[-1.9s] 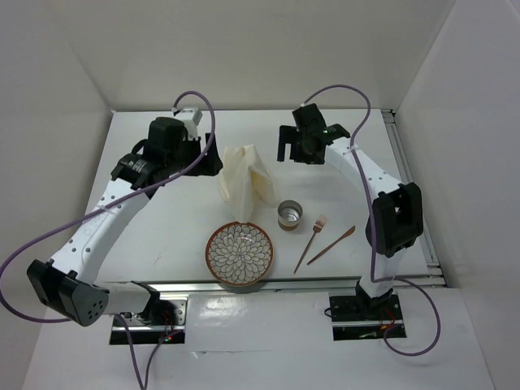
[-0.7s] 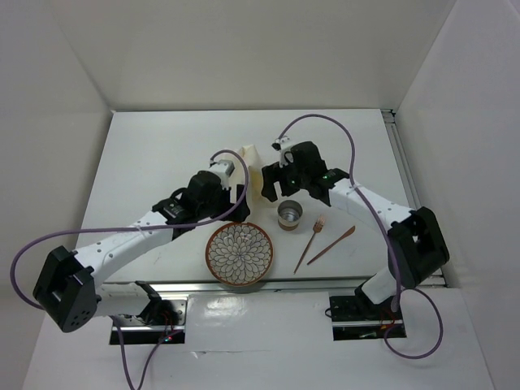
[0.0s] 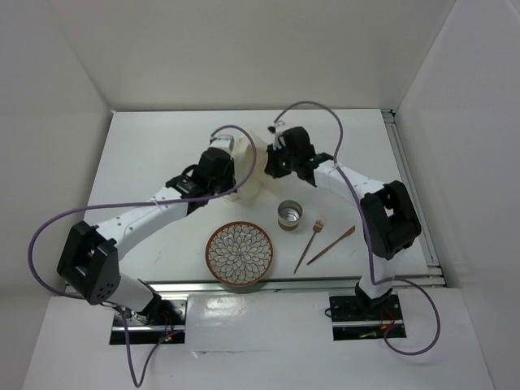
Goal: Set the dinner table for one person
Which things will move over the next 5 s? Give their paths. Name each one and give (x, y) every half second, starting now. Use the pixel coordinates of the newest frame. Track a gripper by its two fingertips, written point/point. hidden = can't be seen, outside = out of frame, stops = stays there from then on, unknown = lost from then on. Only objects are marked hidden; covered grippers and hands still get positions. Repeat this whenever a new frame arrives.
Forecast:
cream cloth placemat: (245, 167) (241, 113) (247, 133) (250, 140) (246, 127) (256, 144) (266, 162) (266, 162) (265, 163) (264, 167) (263, 172)
robot's left gripper: (232, 180)/(232, 180) (189, 83)/(189, 83) (184, 93)/(184, 93) (191, 86)/(191, 86) (192, 72)/(192, 72) (163, 166)/(183, 155) (175, 173)/(192, 162) (192, 199)/(207, 189) (201, 193)/(201, 193) (197, 197)/(197, 197) (194, 202)/(194, 202)
robot's right gripper: (267, 170)/(267, 170) (277, 78)/(277, 78) (290, 95)/(290, 95) (292, 96)/(292, 96) (288, 77)/(288, 77) (297, 141)/(318, 136) (333, 160)/(335, 161) (329, 184)/(341, 198) (323, 192)/(326, 196) (324, 205)/(324, 205) (324, 207)/(324, 207)

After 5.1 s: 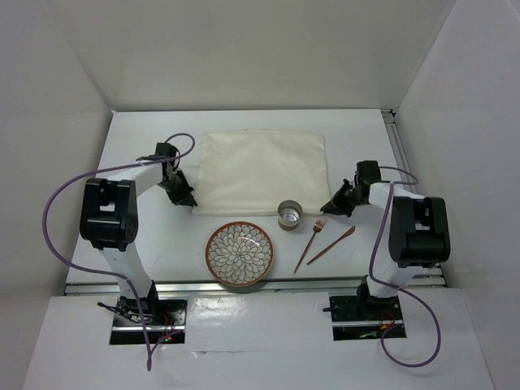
metal cup: (290, 214) (290, 218) (290, 218) (290, 218) (289, 218) (291, 184) (299, 138) (306, 142) stops
robot's left gripper: (193, 204)/(193, 204) (186, 208)/(193, 204) (167, 192)/(187, 182) (164, 170)/(185, 162) (169, 181)/(190, 174) (170, 181)/(191, 174) (169, 187)/(191, 180) (180, 210)/(203, 203) (188, 222)/(211, 216) (194, 250)/(213, 242) (206, 257)/(215, 252)
robot's right gripper: (323, 210)/(323, 210) (322, 211)/(328, 216) (324, 175)/(341, 186) (285, 201)/(305, 202) (292, 211)/(305, 211) (298, 191)/(298, 191) (309, 136)/(309, 136) (319, 141)/(319, 141) (308, 137)/(327, 147) (324, 114)/(348, 127) (327, 149)/(351, 160)

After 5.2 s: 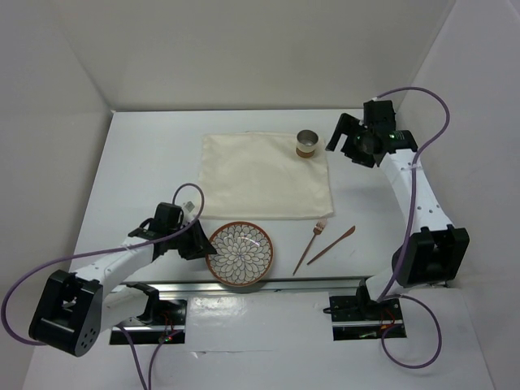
floral plate with brown rim: (239, 253) (243, 231) (254, 173) (265, 168) (270, 172) stops
copper fork: (310, 245) (310, 245) (310, 245) (310, 245) (310, 245) (310, 245) (310, 245) (310, 245) (310, 245) (307, 244) (296, 245)
robot's left gripper: (210, 254)/(216, 251) (208, 238)/(208, 238) (226, 173)/(226, 173) (241, 167)/(241, 167) (245, 175)/(245, 175) (236, 177)/(248, 171) (261, 194)/(280, 197) (282, 238)/(299, 248) (302, 239)/(317, 248) (304, 240)/(312, 244) (306, 242)/(306, 242)
robot's right gripper: (328, 148)/(353, 159) (334, 148)/(359, 160) (334, 160)/(359, 171) (337, 174)/(362, 185) (335, 187)/(359, 197) (331, 193)/(356, 204) (326, 204)/(349, 217) (347, 190)/(371, 208) (360, 201)/(382, 223) stops

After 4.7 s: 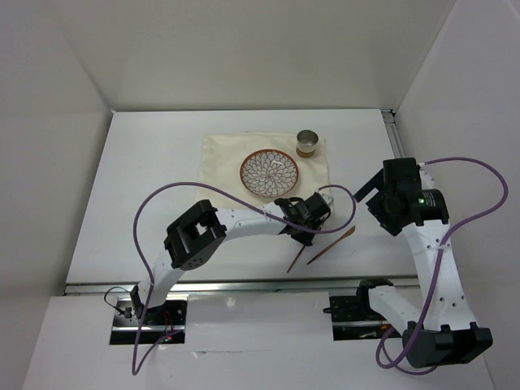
copper fork: (305, 244) (290, 246) (240, 204) (220, 173) (222, 173) (222, 177) stops
copper knife: (331, 245) (331, 245) (331, 245) (331, 245) (331, 245) (331, 245) (331, 245) (331, 245) (332, 222) (320, 199) (308, 187)
robot's left gripper: (306, 241)/(309, 243) (299, 244)/(299, 244) (255, 212)/(255, 212) (220, 160)/(220, 160) (222, 170)/(222, 170) (218, 174)/(226, 174) (209, 148)/(218, 148) (207, 154)/(216, 154) (207, 155)/(217, 155) (205, 151)/(215, 151) (200, 153)/(210, 152)
robot's right gripper: (360, 200)/(382, 223) (360, 200)/(382, 222) (353, 196)/(376, 217) (337, 206)/(356, 222) (333, 213)/(352, 228) (326, 227)/(343, 243) (321, 237)/(334, 248) (327, 244)/(334, 250) (338, 238)/(338, 238) (316, 182)/(316, 182) (307, 189)/(307, 189)

